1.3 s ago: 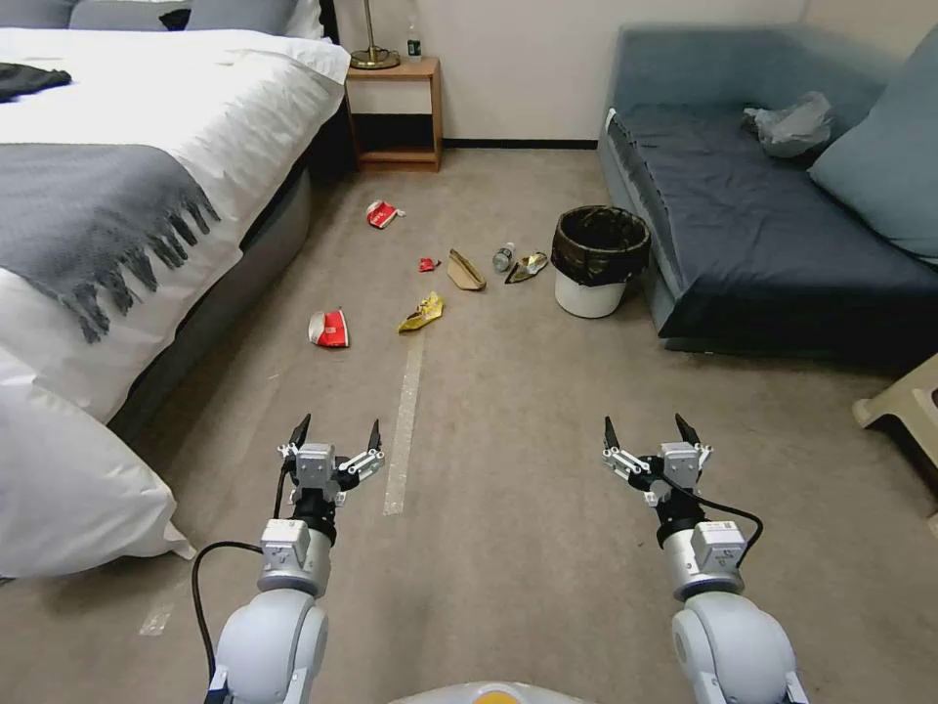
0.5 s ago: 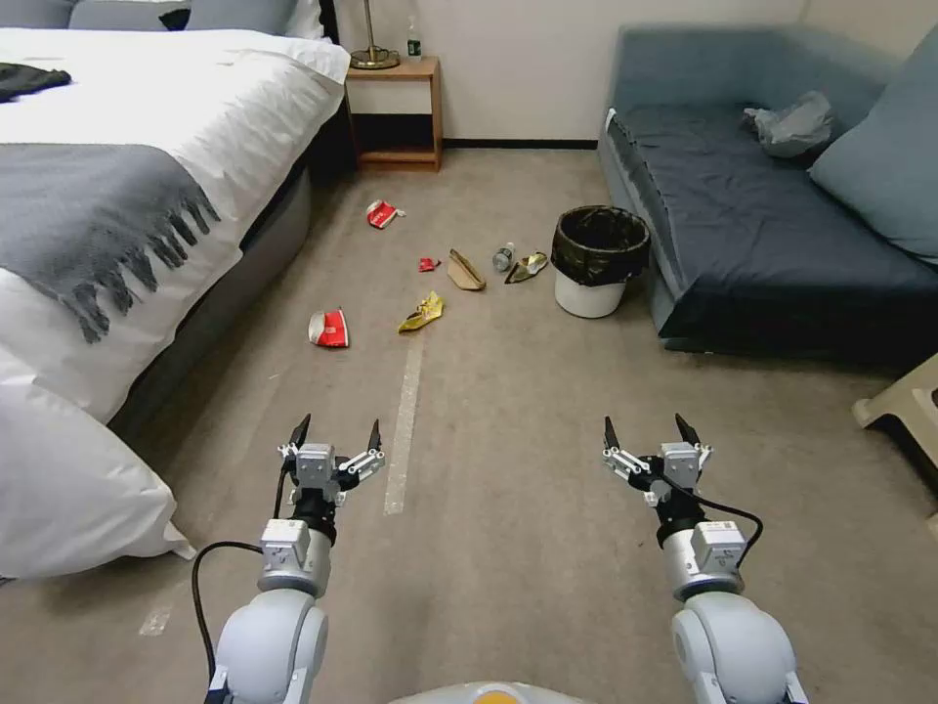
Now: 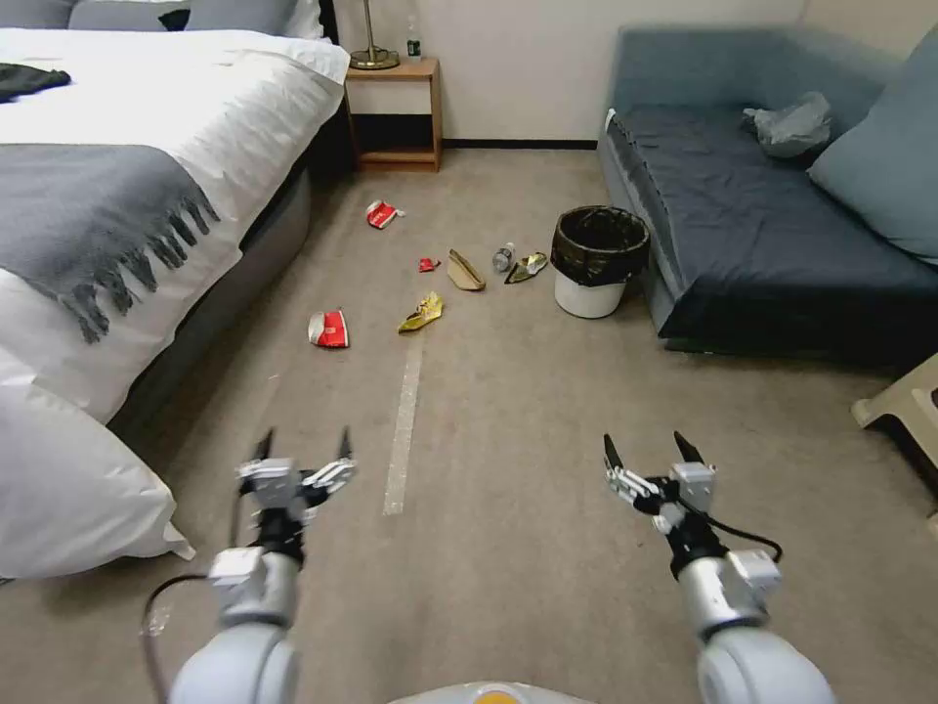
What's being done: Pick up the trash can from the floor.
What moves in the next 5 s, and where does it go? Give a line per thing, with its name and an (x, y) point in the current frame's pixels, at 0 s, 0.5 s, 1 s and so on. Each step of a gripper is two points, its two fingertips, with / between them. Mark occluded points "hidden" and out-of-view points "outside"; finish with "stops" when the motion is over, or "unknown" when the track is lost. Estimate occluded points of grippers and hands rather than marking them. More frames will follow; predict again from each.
white trash can with black liner: (598, 261) (591, 261) (583, 260) (560, 258) (485, 254) (457, 254) (457, 254) (457, 254) (455, 259) (452, 268) (451, 284)
robot's left gripper: (307, 418)/(375, 421) (172, 448)/(265, 432) (184, 446)/(274, 433) (187, 446)/(277, 435) (189, 452)/(277, 438) (189, 457)/(277, 442) (187, 459)/(276, 444) (189, 458)/(277, 444) stops
robot's right gripper: (677, 413)/(608, 415) (673, 443)/(607, 446) (687, 433)/(623, 434) (688, 434)/(623, 434) (688, 433)/(624, 432) (695, 426)/(630, 429) (693, 425)/(629, 428) (694, 426)/(630, 429) (696, 426)/(633, 429) stops

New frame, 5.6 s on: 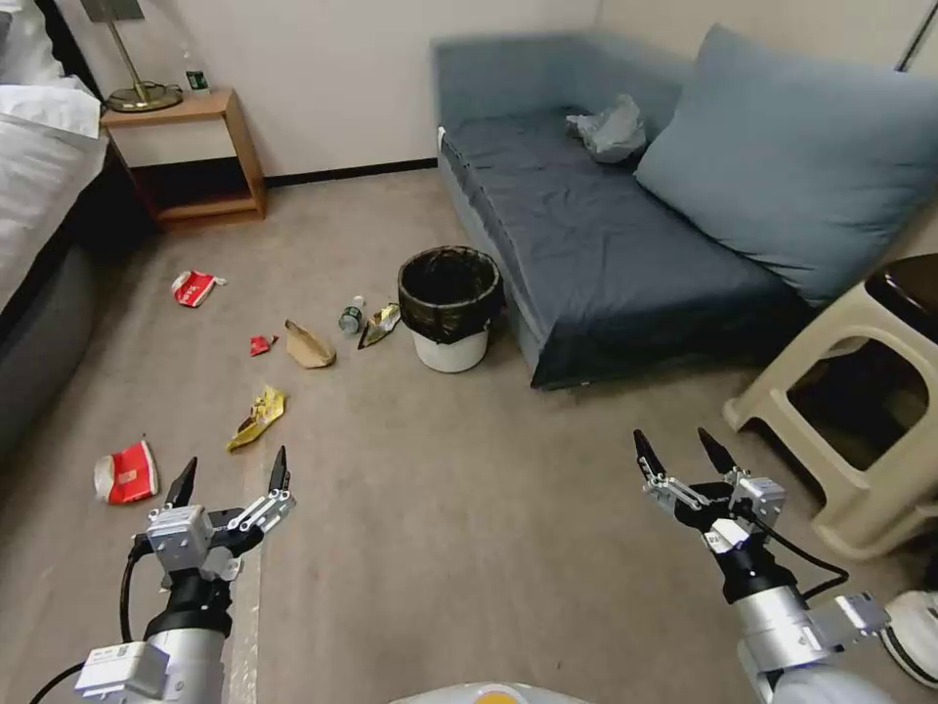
white trash can with black liner: (450, 308) (447, 336) (444, 365) (441, 400) (440, 437) stops
robot's left gripper: (197, 460)/(283, 446) (199, 459)/(285, 445) (201, 459)/(286, 446) (202, 458)/(287, 444) (206, 458)/(289, 444) (213, 455)/(293, 441) (239, 443)/(304, 419) (275, 410)/(331, 392) (341, 400)/(391, 384) (362, 400)/(409, 384) (362, 414)/(409, 397)
robot's right gripper: (702, 424)/(640, 426) (703, 425)/(641, 427) (705, 426)/(642, 428) (707, 424)/(644, 426) (706, 424)/(643, 426) (706, 422)/(644, 426) (704, 405)/(644, 414) (720, 415)/(657, 420) (737, 422)/(671, 425) (744, 423)/(678, 424) (746, 424)/(681, 425)

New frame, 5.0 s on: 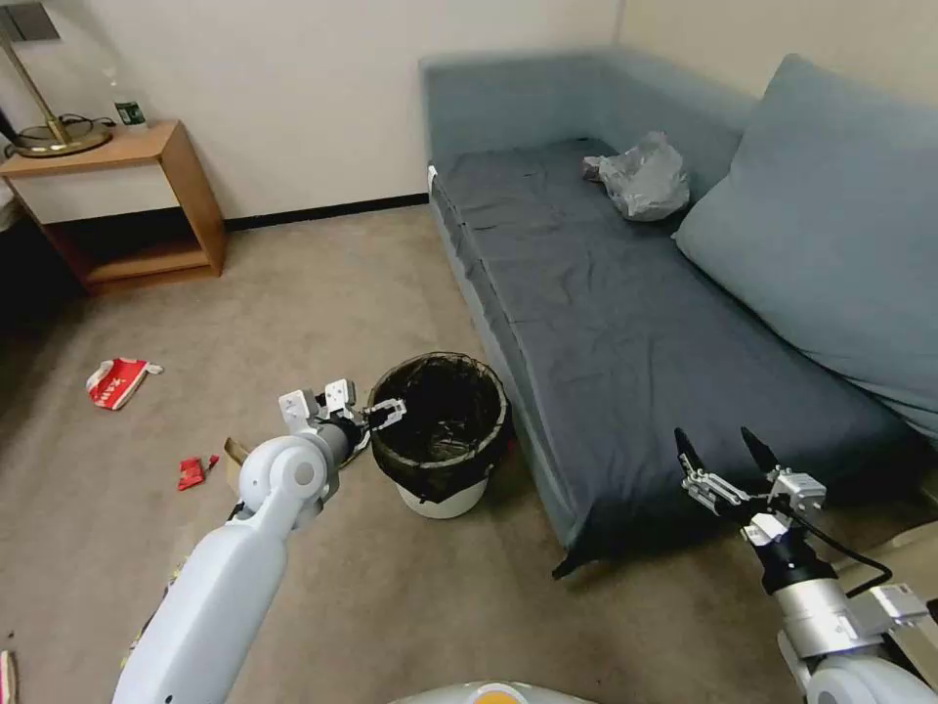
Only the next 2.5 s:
white trash can with black liner: (440, 434) (440, 434) (446, 431) (442, 426) (431, 429) (415, 441)
robot's left gripper: (362, 414)/(409, 397) (372, 416)/(412, 401) (387, 416)/(402, 411) (390, 423)/(391, 422) (357, 413)/(357, 413) (345, 430)/(346, 430)
robot's right gripper: (746, 424)/(681, 425) (745, 425)/(680, 426) (750, 423)/(685, 423) (745, 424)/(679, 425) (740, 419)/(675, 421) (730, 413)/(665, 417)

